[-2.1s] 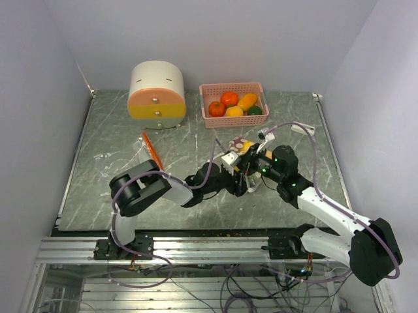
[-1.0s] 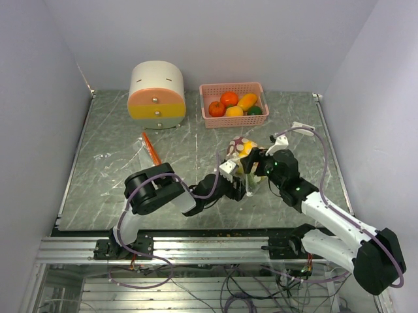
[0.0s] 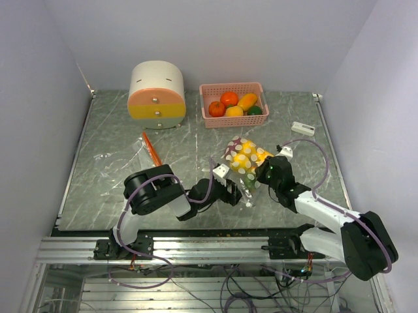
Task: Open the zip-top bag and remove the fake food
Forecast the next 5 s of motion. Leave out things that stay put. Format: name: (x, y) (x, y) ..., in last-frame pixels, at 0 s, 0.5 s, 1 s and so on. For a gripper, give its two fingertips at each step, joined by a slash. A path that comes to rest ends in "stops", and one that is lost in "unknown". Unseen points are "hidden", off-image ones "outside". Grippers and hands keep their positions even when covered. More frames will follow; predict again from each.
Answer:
polka-dot zip-top bag: (244, 168) (243, 168) (242, 168) (242, 169) (241, 170) (240, 171) (238, 172) stops
green and orange toy mango: (248, 179) (245, 181) (242, 183) (233, 181) (224, 179) (217, 177) hidden hidden hidden (213, 110) (212, 108)
yellow toy lemon: (241, 163) (236, 165) (233, 166) (232, 168) (231, 169) (231, 171) (231, 169) stops
robot's left gripper: (233, 182)/(246, 192) (235, 181)/(249, 192) (236, 182)/(249, 192) (238, 185)/(247, 191) (231, 183)/(241, 190) (204, 174)/(217, 179) (196, 130)/(210, 132) (206, 117)/(219, 118) (207, 109)/(220, 109) (204, 102)/(222, 102) (203, 110)/(216, 111)
robot's right gripper: (256, 170)/(258, 170) (256, 174)/(258, 175) (252, 181)/(253, 181) (248, 183)/(248, 183) (252, 179)/(253, 179) stops

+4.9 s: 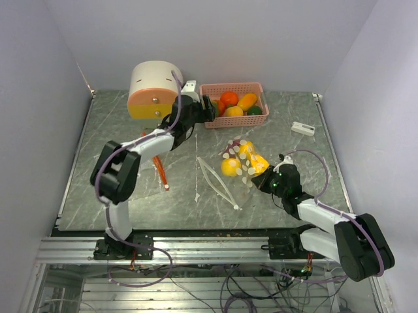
robot's left gripper: (203, 110)/(217, 110) (204, 148)/(214, 149) (192, 177)/(200, 178) (183, 182)/(191, 183) (183, 185)/(193, 187) (188, 185)/(197, 187) (194, 184)/(203, 186) (199, 183)/(209, 186) (205, 184)/(215, 186) (208, 182)/(217, 184) (208, 181)/(218, 184)
robot's right gripper: (252, 179)/(253, 179) (247, 168)/(251, 168) (215, 130)/(219, 130) (197, 115)/(201, 114) (201, 113)/(206, 113) (208, 120)/(214, 120) (228, 140)/(233, 138) (242, 154)/(248, 153) (246, 157)/(250, 157) (243, 161)/(247, 160) (228, 164)/(238, 160)

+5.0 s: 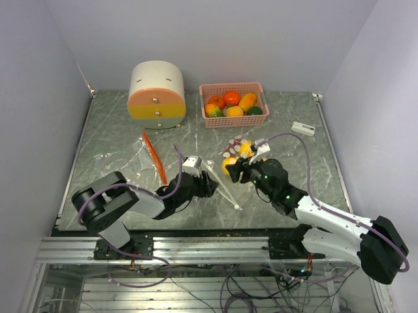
yellow toy lemon: (231, 166) (233, 165) (234, 165) hidden hidden hidden (237, 168) (235, 169) (231, 171) (226, 172) (221, 174)
purple toy sweet potato: (233, 147) (234, 146) (234, 147) (234, 148) (234, 149) (234, 149) (233, 152) (232, 153) (231, 154) (229, 155) (227, 156)
round yellow-orange toy fruit: (248, 149) (248, 149) (248, 148) (249, 147) (249, 148) (249, 149) hidden (248, 152) (246, 153) (243, 153) (240, 154)
yellow toy bell pepper: (261, 165) (262, 164) (262, 164) (264, 164) (263, 164) (262, 166) (260, 169) (258, 172) (257, 174) (255, 175) (253, 176)
robot's left gripper: (208, 181)/(218, 184) (211, 176)/(221, 177) (211, 175)/(219, 176) (206, 171)/(210, 171) (219, 173)/(219, 173) (231, 167)/(231, 167) (222, 175)/(224, 175) (221, 176)/(226, 177) (219, 176)/(230, 178) stops
robot's right gripper: (227, 165)/(238, 161) (219, 178)/(230, 172) (227, 176)/(228, 175) (230, 171)/(231, 171) (230, 169)/(231, 169) (228, 171)/(229, 171) (228, 167)/(244, 162) (248, 157)/(254, 158) (236, 165)/(237, 165) (229, 169)/(230, 169) (227, 171)/(228, 171)

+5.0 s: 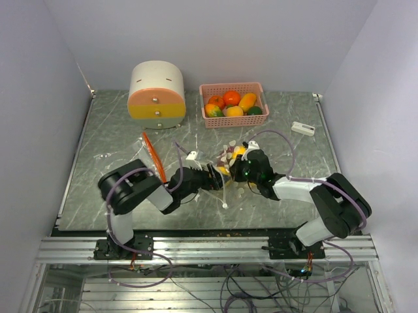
yellow toy lemon: (221, 174) (218, 146) (216, 114) (213, 98) (210, 91) (210, 95) stops
purple toy sweet potato: (227, 156) (226, 157) (226, 157) (225, 157) (225, 157) (225, 157) (225, 157) (225, 157) (225, 157) (224, 162) (220, 170)
robot's left gripper: (217, 175)/(230, 178) (190, 151)/(207, 154) (200, 117)/(219, 119) (203, 96)/(221, 98) (204, 93)/(220, 94) (204, 95)/(221, 97) (206, 78)/(223, 82) (191, 154)/(201, 157) (197, 182)/(205, 184) (196, 186)/(205, 188) (197, 186)/(207, 188)
robot's right gripper: (227, 171)/(227, 171) (230, 171)/(231, 171) (238, 165)/(239, 165) (242, 167)/(242, 167) (244, 170)/(245, 170) (244, 172)/(245, 172) (246, 167)/(247, 167) (243, 156)/(258, 158) (248, 159)/(251, 160) (250, 154)/(251, 154) (245, 156)/(250, 157)

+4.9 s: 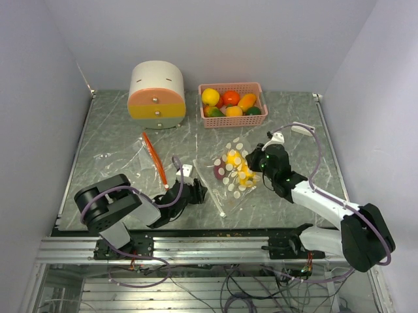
robot's left gripper: (197, 186)/(207, 188) (196, 182)/(206, 184) (177, 179)/(190, 178) (166, 187)/(180, 185) (174, 187)/(188, 186) (199, 183)/(201, 183) (210, 183)/(213, 183) (210, 177)/(219, 176) (210, 173)/(222, 172) (218, 174)/(225, 174) (209, 176)/(217, 178)
robot's right gripper: (246, 156)/(248, 156) (244, 154)/(258, 155) (213, 177)/(227, 170) (214, 178)/(216, 177) (214, 175)/(215, 174) (213, 172)/(214, 172) (212, 175)/(213, 174) (212, 175)/(213, 175) (216, 174)/(217, 173) (218, 174)/(219, 174) (221, 171)/(221, 170)

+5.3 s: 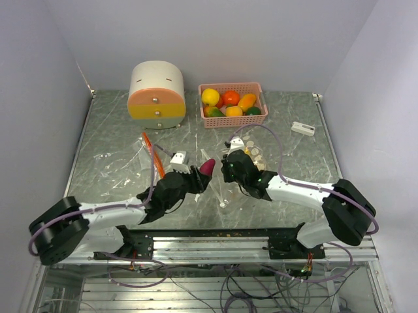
purple toy sweet potato: (206, 170) (204, 168) (202, 167) (201, 165) (209, 150) (214, 136) (219, 121) (224, 106) (227, 98) stops
robot's left gripper: (202, 175)/(211, 176) (194, 178)/(203, 181) (196, 173)/(204, 175) (197, 171)/(205, 174) (192, 171)/(206, 176) (188, 173)/(204, 178) (187, 176)/(203, 181) (190, 181)/(201, 184) (197, 184)/(200, 185) (204, 187)/(204, 187) (210, 183)/(210, 183)
robot's right gripper: (222, 169)/(223, 169) (209, 163)/(224, 158) (198, 165)/(209, 163) (198, 165)/(201, 164) (214, 133)/(219, 134) (231, 102)/(238, 105) (228, 95)/(243, 100) (233, 102)/(249, 105) (221, 145)/(228, 143) (244, 154)/(248, 154) (247, 157)/(252, 157)

